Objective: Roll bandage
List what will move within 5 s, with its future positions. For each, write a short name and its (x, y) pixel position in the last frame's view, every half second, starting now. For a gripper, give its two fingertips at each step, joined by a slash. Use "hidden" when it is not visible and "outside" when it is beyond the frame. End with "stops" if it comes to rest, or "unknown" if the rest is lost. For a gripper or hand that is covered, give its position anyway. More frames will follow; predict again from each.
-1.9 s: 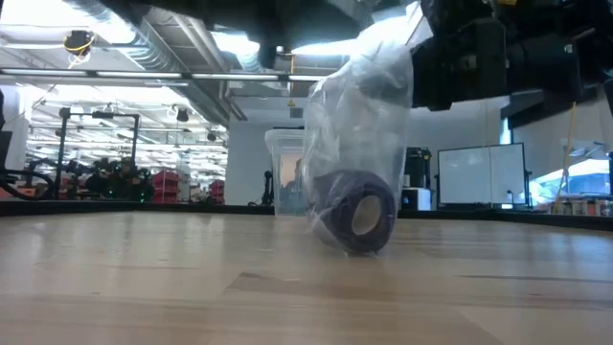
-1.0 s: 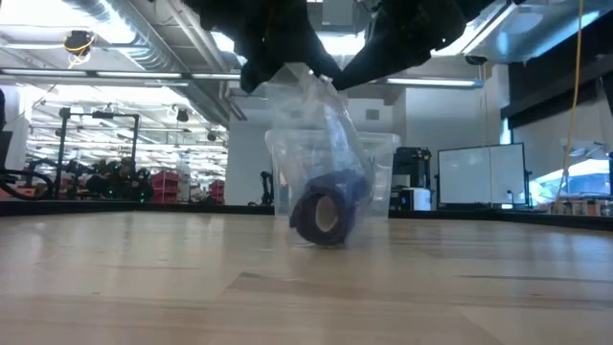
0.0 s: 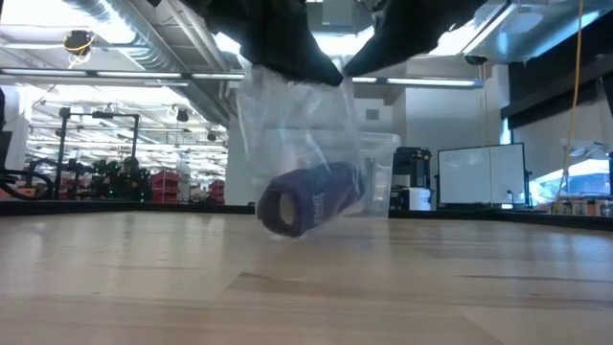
purple bandage roll: (310, 198) (319, 190) (326, 185) (323, 186) (305, 194) (287, 202) (283, 205) (284, 205) (287, 206) (288, 204) (303, 202)
clear zipper bag: (303, 153) (307, 142) (314, 138) (315, 141) (307, 153) (300, 164) (298, 167) (299, 168) (300, 169) (299, 166) (306, 161)
robot's left gripper: (339, 84)/(339, 84) (348, 62)/(348, 62) (350, 59)/(350, 59) (353, 53)/(353, 53) (358, 42)/(358, 42) (360, 37)/(360, 37) (344, 83)/(348, 68) (359, 101)/(364, 88) (362, 94)/(362, 94) (351, 82)/(351, 82) (345, 74)/(345, 74)
robot's right gripper: (345, 77)/(343, 79) (405, 88)/(397, 93) (379, 41)/(370, 54) (360, 53)/(355, 59) (359, 63)/(357, 65) (356, 115)/(355, 117) (356, 113)/(354, 114) (356, 115)/(355, 116) (356, 117)/(355, 118) (359, 137)/(358, 138) (395, 205)/(393, 205)

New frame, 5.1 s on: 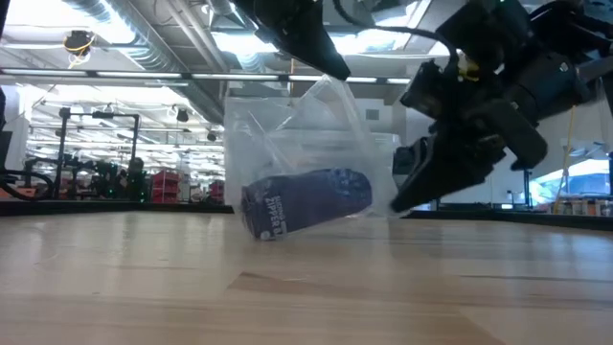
purple bandage roll: (306, 202) (272, 209) stops
clear zipper bag: (308, 160) (280, 184) stops
robot's left gripper: (346, 71)/(346, 71) (335, 44)/(338, 42) (254, 63)/(259, 63) (243, 103)/(251, 101) (257, 130)/(263, 123) (267, 142)/(274, 135) (273, 138)/(280, 130) (272, 123)/(278, 115) (253, 140)/(261, 131) (261, 133)/(268, 123) (261, 131)/(268, 122)
robot's right gripper: (404, 216)/(403, 216) (391, 166)/(386, 171) (333, 98)/(338, 89) (372, 115)/(382, 119) (387, 135)/(399, 148) (381, 135)/(393, 152) (376, 116)/(386, 132) (384, 121)/(394, 137) (382, 131)/(392, 146) (378, 125)/(387, 142) (378, 119)/(387, 137)

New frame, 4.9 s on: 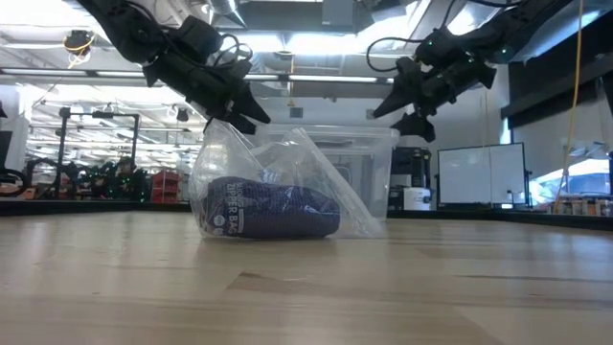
clear plastic bin: (328, 176) (340, 176) (334, 175) (333, 175) (333, 175) (336, 175) (339, 175) (338, 170) (340, 165) (341, 168) (345, 174)
clear lid with black handle: (328, 131) (340, 131) (334, 130) (333, 130) (333, 130) (336, 130) (339, 130) (335, 126) (332, 120) (334, 116) (338, 106)
robot's left gripper: (261, 132)/(268, 123) (260, 134)/(267, 124) (261, 133)/(269, 124) (261, 137)/(268, 127) (262, 145)/(271, 133) (267, 140)/(275, 128) (266, 140)/(275, 129) (264, 142)/(273, 131) (264, 143)/(273, 132) (264, 142)/(273, 131) (267, 138)/(276, 127)
robot's right gripper: (374, 114)/(382, 134) (382, 120)/(392, 135) (386, 136)/(397, 150) (379, 124)/(388, 140) (379, 124)/(388, 140) (371, 112)/(379, 130) (395, 135)/(408, 146) (379, 125)/(390, 141) (379, 107)/(389, 127) (384, 101)/(396, 120) (374, 85)/(383, 106)

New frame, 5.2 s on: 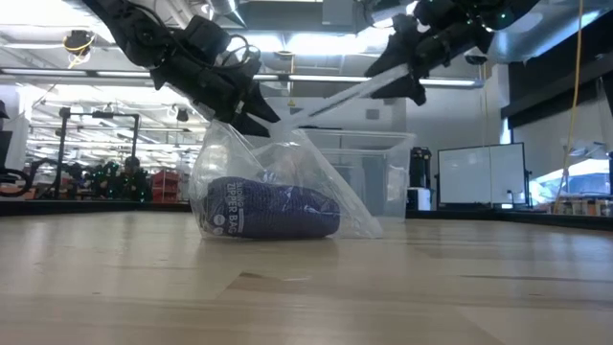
purple bandage roll: (272, 209) (272, 209) (272, 209) (272, 209) (272, 209) (272, 208) (273, 208) (285, 209) (297, 210) (301, 210) (310, 201)
clear zipper bag: (280, 184) (280, 184) (280, 184) (280, 184) (280, 184) (280, 188) (283, 190) (294, 184) (306, 177) (310, 171) (317, 163)
clear lid with black handle: (340, 100) (344, 82) (380, 38) (484, 101) (512, 146) (521, 173) (529, 198) (528, 203) (527, 207) stops
robot's left gripper: (271, 134)/(279, 123) (270, 122)/(277, 112) (259, 85)/(263, 73) (264, 70)/(264, 54) (248, 107)/(250, 86) (279, 147)/(287, 133) (307, 165)/(314, 149) (316, 164)/(316, 163) (328, 126)/(328, 125) (328, 106)/(328, 106) (331, 98)/(331, 97)
robot's right gripper: (366, 76)/(373, 97) (367, 73)/(367, 75) outside (492, 44)/(491, 45) (540, 134)/(530, 131) outside/(586, 150) (604, 134)/(551, 132) (528, 148)/(503, 149) (431, 121)/(426, 158) (392, 162)/(397, 183) (363, 158)/(363, 161)

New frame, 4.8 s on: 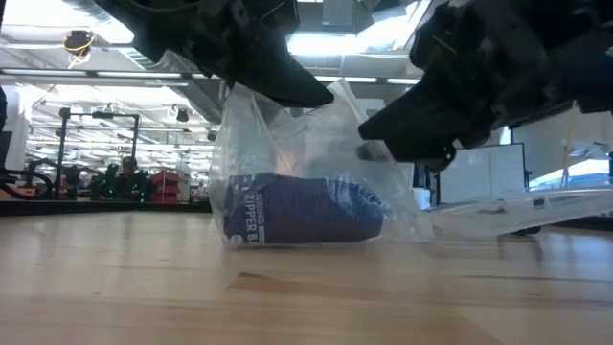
purple bandage roll: (303, 210) (321, 189) (354, 107) (384, 119) (394, 153) (394, 177) (394, 187) stops
clear zipper bag: (312, 169) (324, 155) (348, 78) (378, 101) (387, 142) (386, 168) (387, 178) stops
robot's left gripper: (330, 102)/(330, 102) (312, 114)/(312, 113) (269, 110)/(269, 100) (243, 112)/(245, 109) (250, 105)/(252, 101) (252, 102)/(255, 98) (253, 102)/(256, 97) (256, 98)/(258, 92) (278, 112)/(280, 102) (285, 123)/(288, 112) (285, 125)/(288, 114)
robot's right gripper: (362, 134)/(361, 155) (359, 128)/(359, 129) (361, 51)/(361, 51) (391, 67)/(391, 67) (389, 123)/(390, 123) (387, 139)/(388, 139) (384, 139)/(397, 143) (438, 78)/(446, 90) (541, 122)/(519, 141) outside/(584, 132) (600, 245)/(553, 206)

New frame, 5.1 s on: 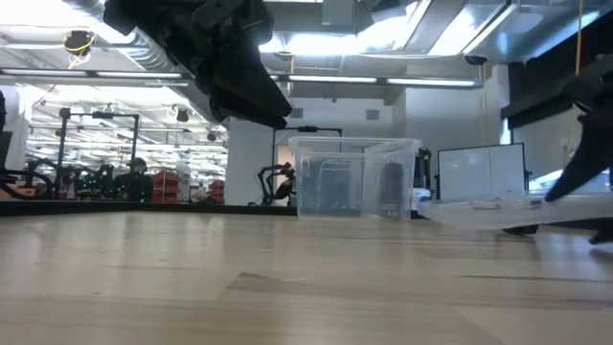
clear lid with black handle: (527, 210) (514, 165) (501, 120) (468, 103) (446, 95) (444, 96) (431, 90) (350, 57) (334, 91) (340, 106) (352, 126)
robot's left gripper: (285, 125)/(288, 114) (285, 125)/(289, 114) (315, 61)/(320, 44) (394, 43)/(407, 38) (415, 69)/(431, 72) (411, 85)/(422, 88) (402, 66)/(404, 66) (335, 35)/(336, 34) (319, 85)/(319, 85) (334, 103)/(334, 103) (351, 127)/(352, 127)
robot's right gripper: (591, 243)/(548, 203) (535, 197)/(533, 194) (515, 98)/(515, 98) (472, 33)/(473, 34) (454, 24)/(456, 27) (446, 20)/(448, 24) outside (511, 7)/(501, 27) (482, 126)/(482, 136) (489, 144)/(490, 158) (488, 146)/(490, 159)

